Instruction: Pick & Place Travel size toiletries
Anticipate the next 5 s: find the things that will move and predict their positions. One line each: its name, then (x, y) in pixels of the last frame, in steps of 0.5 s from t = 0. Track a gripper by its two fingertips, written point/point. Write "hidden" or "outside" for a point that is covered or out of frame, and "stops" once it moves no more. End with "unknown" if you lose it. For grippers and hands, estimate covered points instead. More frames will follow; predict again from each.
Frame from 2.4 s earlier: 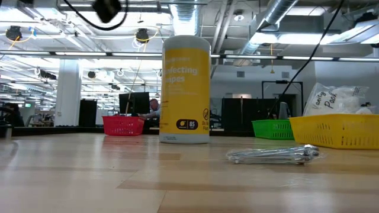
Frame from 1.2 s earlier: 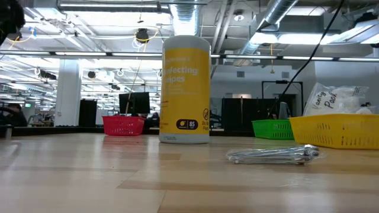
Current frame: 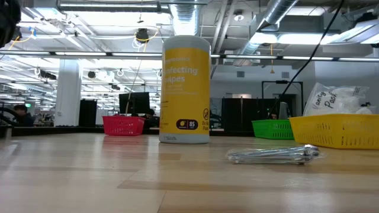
clear plastic toiletry packet: (274, 155) (274, 155) (274, 155) (274, 155) (274, 155) (272, 151) (266, 140) (259, 129) (238, 79) (210, 12) hidden
robot's left gripper: outside outside outside (15, 59)/(10, 38) (51, 55)/(48, 40) (68, 60)/(67, 50) (81, 53)/(81, 44) (84, 56)/(84, 47) (96, 39)/(94, 29) (120, 23)/(118, 11) outside
robot's right gripper: outside outside outside/(221, 0) (260, 32)/(254, 40) (300, 64)/(289, 73) (300, 148)/(290, 149) (312, 168)/(299, 167) (305, 170)/(300, 169) (251, 87)/(248, 89) outside outside

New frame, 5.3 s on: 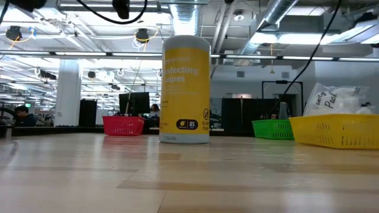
clear plastic toiletry packet: hidden hidden hidden hidden hidden (159, 4) (149, 21) (138, 55) (124, 85) (119, 94) (122, 103)
robot's left gripper: outside outside outside outside outside outside (145, 6)/(145, 6) (140, 47)/(140, 47) (127, 77)/(127, 77) (120, 84)/(121, 84) (122, 97)/(122, 96)
robot's right gripper: outside outside outside outside outside outside/(190, 3) (194, 4)/(195, 13) outside/(197, 6) outside/(202, 10) (201, 3)/(200, 13) (198, 3)/(198, 13)

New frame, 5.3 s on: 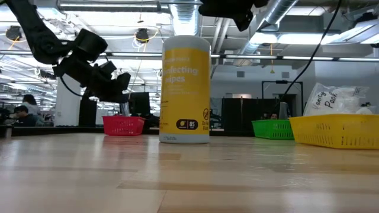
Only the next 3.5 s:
robot's left gripper: (126, 101)/(127, 101) (126, 106)/(131, 105) (122, 95)/(129, 92) (120, 84)/(121, 76) (116, 68)/(115, 61) (109, 55)/(106, 48) (99, 56)/(94, 49) (98, 54)/(93, 47)
robot's right gripper: (199, 1)/(199, 12) (199, 5)/(199, 15) (201, 9)/(200, 18) (206, 11)/(206, 19) (235, 27)/(235, 33) (267, 27)/(265, 33) (287, 32)/(284, 38) (302, 38)/(297, 43)

